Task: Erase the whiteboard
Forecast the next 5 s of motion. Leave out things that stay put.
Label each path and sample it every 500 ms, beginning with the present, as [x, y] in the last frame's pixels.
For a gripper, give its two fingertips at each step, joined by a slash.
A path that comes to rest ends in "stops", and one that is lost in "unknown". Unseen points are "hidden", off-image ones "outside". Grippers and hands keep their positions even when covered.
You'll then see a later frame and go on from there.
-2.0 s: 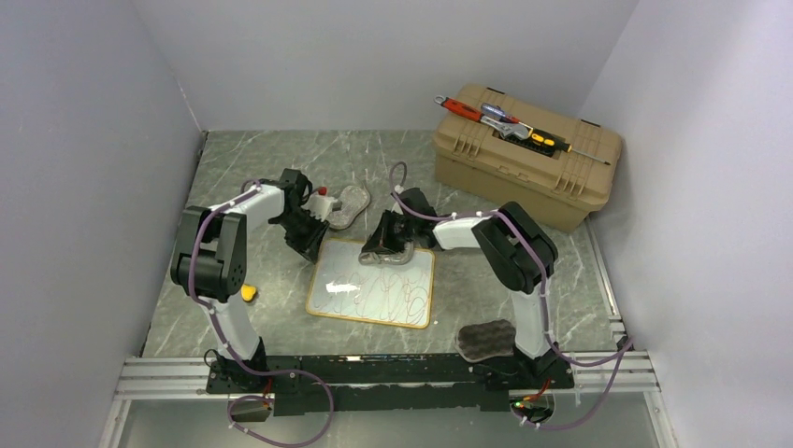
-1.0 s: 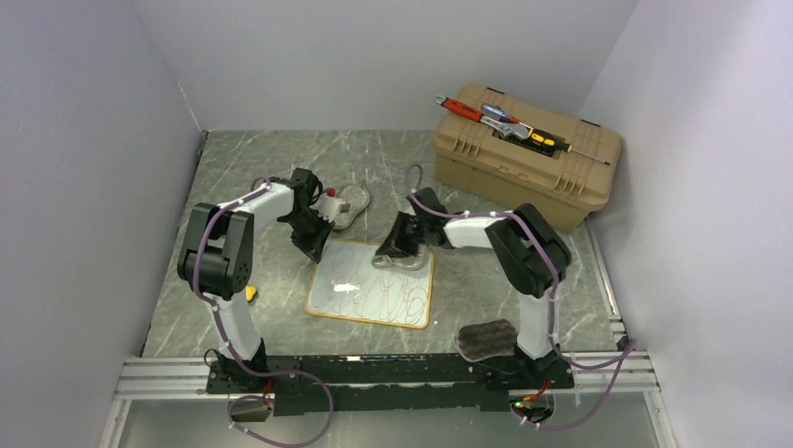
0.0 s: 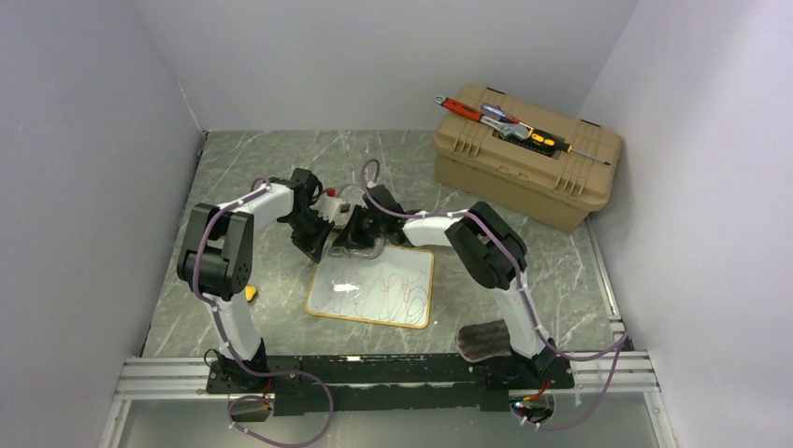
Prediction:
silver-grey sponge: [357, 246] [371, 250] [371, 248] [375, 248] [389, 254] [397, 261] [358, 262] [393, 281] [392, 299] [351, 296] [388, 315]
robot's right gripper: [338, 245]/[338, 245] [355, 250]/[356, 250] [400, 257]/[401, 258] [337, 242]/[338, 242] [375, 247]/[375, 247] [383, 252]/[383, 253] [336, 260]/[336, 260] [379, 279]/[379, 279] [361, 295]/[361, 295] [330, 296]/[330, 296] [370, 313]/[371, 313]

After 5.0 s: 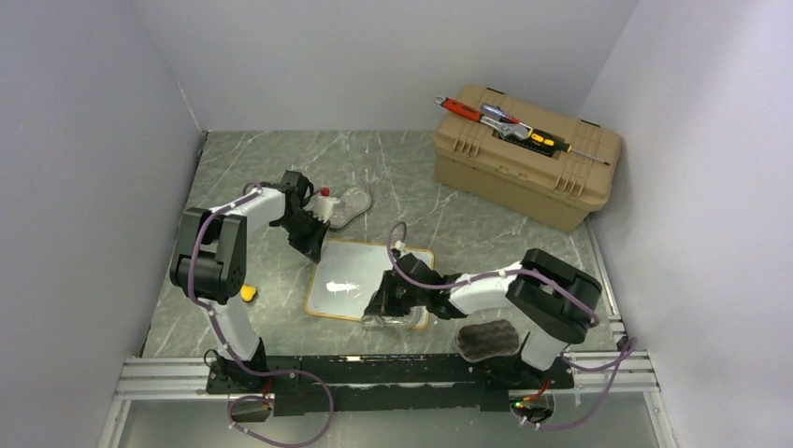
silver-grey sponge: [393, 317] [368, 306] [383, 306] [386, 308] [350, 302] [402, 297] [369, 279] [389, 279] [427, 310] [407, 317] [423, 317]
robot's right gripper: [369, 313]/[369, 313] [362, 309]/[363, 309] [340, 301]/[341, 301] [379, 305]/[379, 305] [319, 303]/[320, 303] [381, 292]/[382, 292] [388, 280]/[389, 280] [356, 274]/[357, 274] [408, 304]/[408, 304] [390, 312]/[390, 312] [389, 315]/[389, 315]

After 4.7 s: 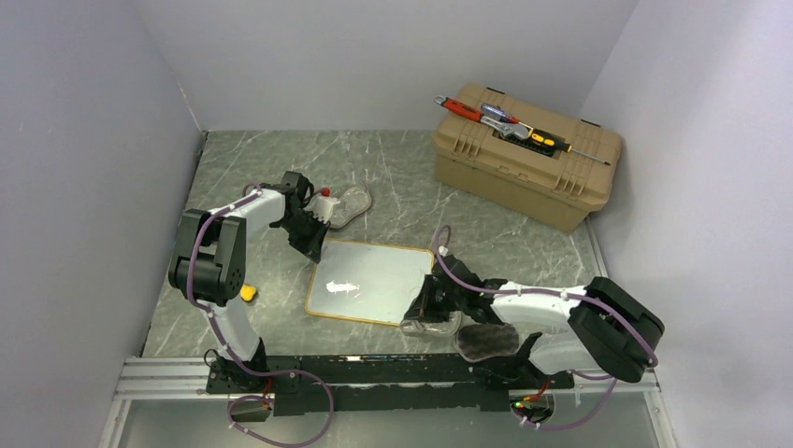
silver-grey sponge: [431, 323] [416, 312] [413, 287] [432, 272] [427, 268] [393, 266] [386, 275] [363, 291] [387, 295] [368, 264] [364, 267]
robot's right gripper: [410, 318]/[410, 318] [378, 311]/[379, 311] [416, 282]/[417, 283] [411, 268]/[411, 268] [369, 258]/[370, 259] [409, 266]/[410, 266] [339, 272]/[340, 272] [349, 287]/[350, 287] [384, 298]/[385, 298] [353, 261]/[354, 261] [347, 253]/[348, 253]

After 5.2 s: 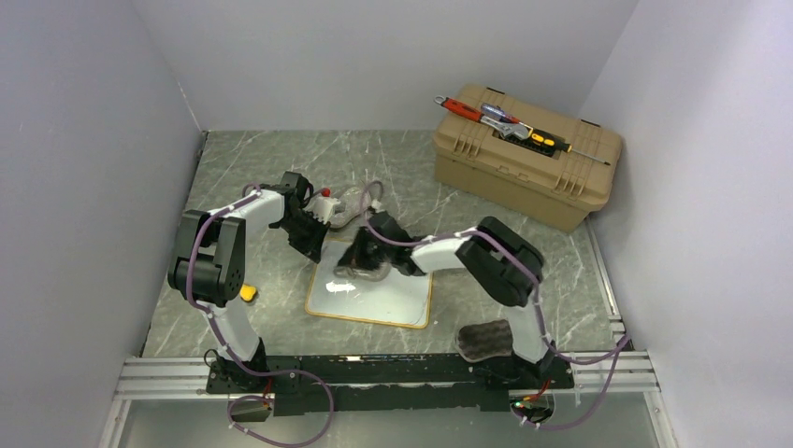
silver-grey sponge: [362, 269] [399, 259] [415, 258] [431, 260] [447, 264] [447, 263] [438, 262] [413, 279] [423, 306] [445, 327] [448, 329]
robot's right gripper: [346, 266]/[346, 266] [371, 249]/[371, 249] [372, 251]/[372, 252] [411, 253]/[412, 253] [434, 253]/[434, 253] [419, 250]/[420, 251] [401, 253]/[401, 253] [373, 259]/[373, 259] [411, 308]/[412, 308] [425, 327]/[426, 327] [441, 335]/[441, 335]

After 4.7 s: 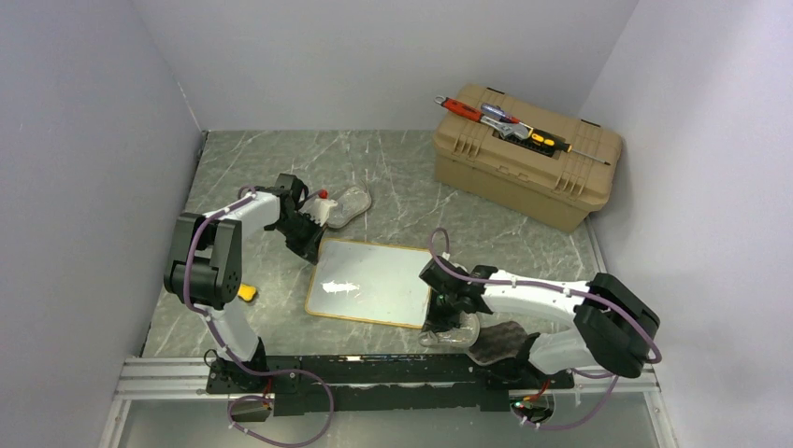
yellow-framed whiteboard: [370, 283] [370, 283] [370, 283] [370, 283] [370, 283] [370, 283] [370, 283] [370, 284] [370, 284] [379, 283] [411, 268]
silver-grey sponge: [451, 333] [447, 326] [442, 319] [445, 325] [440, 326] [419, 320] [384, 314] [403, 318] [384, 311] [372, 306] [391, 272]
robot's right gripper: [428, 330]/[429, 331] [447, 336]/[448, 336] [419, 314]/[420, 314] [419, 324]/[420, 324] [417, 317]/[418, 317] [392, 318]/[393, 318] [359, 313]/[359, 313] [355, 313]/[356, 313] [366, 310]/[367, 310] [315, 306]/[315, 306] [391, 275]/[391, 275]

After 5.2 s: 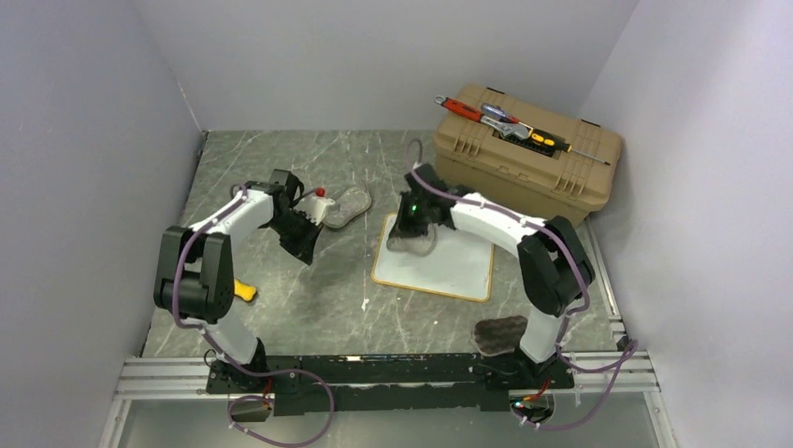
yellow-framed whiteboard: [434, 256] [434, 256] [433, 256] [432, 255] [392, 262] [370, 288] stops
silver-grey sponge: [413, 240] [454, 214] [459, 217] [463, 220] [451, 252] [453, 296] [444, 267] [437, 253] [434, 247] [415, 244] [426, 258]
robot's left gripper: [311, 262]/[312, 262] [336, 281]/[338, 284] [373, 285]/[374, 292] [392, 283]/[392, 286] [343, 256]/[343, 257] [328, 254]/[329, 256] [336, 261]/[339, 263] [338, 264]/[341, 266] stops
robot's right gripper: [394, 235]/[394, 235] [438, 209]/[438, 209] [449, 218]/[449, 218] [447, 221]/[447, 221] [429, 250]/[430, 250] [426, 295]/[427, 295] [421, 256]/[422, 257] [415, 239]/[415, 239] [413, 244]/[414, 245] [403, 244]/[403, 245] [400, 251]/[400, 251]

